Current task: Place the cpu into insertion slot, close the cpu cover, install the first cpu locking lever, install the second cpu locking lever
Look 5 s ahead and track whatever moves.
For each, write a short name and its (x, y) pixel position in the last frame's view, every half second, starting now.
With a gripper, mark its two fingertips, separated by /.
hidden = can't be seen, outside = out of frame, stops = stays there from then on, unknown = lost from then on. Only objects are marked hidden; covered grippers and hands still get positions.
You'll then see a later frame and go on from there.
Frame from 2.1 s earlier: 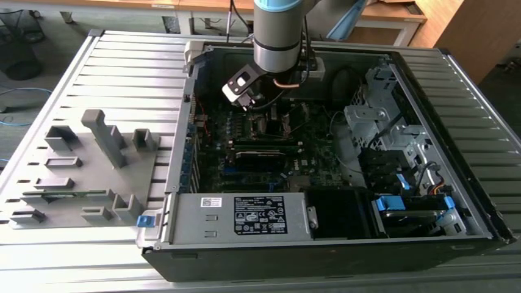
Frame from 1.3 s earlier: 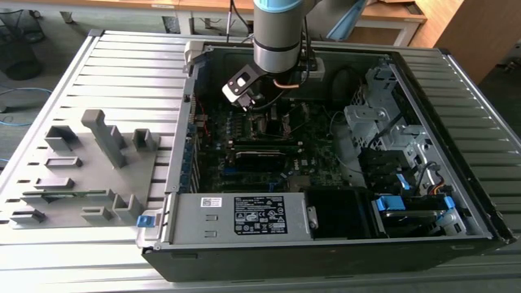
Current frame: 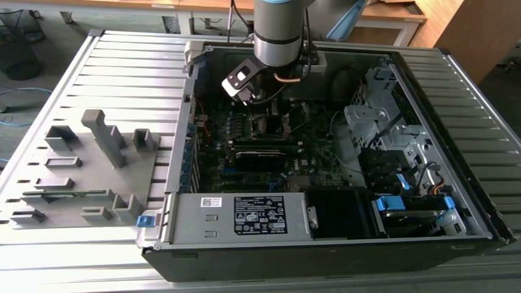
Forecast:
gripper: (272, 135)/(271, 118) (272, 132)/(271, 115) (272, 131)/(271, 114) (272, 131)/(271, 114) (272, 129)/(271, 116) stops

